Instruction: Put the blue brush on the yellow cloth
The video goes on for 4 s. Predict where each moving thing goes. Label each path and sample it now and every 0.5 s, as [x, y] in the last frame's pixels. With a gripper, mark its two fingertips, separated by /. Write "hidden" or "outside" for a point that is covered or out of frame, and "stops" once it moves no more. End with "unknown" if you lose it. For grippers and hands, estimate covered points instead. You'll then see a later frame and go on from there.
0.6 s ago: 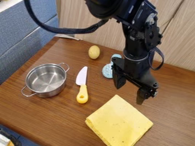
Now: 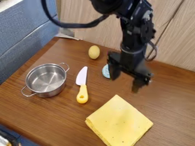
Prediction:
blue brush: [112, 66] [112, 65] [113, 63] [112, 62] [111, 63] [114, 62] [119, 68] [120, 89] [114, 109]
black robot gripper: [113, 79]/[135, 92] [107, 74]/[128, 84] [101, 69]/[120, 76] [100, 68]/[116, 73] [102, 69]/[115, 73] [103, 68]/[117, 73] [108, 73]/[123, 80] [108, 93]/[124, 102] [101, 112]/[116, 124]

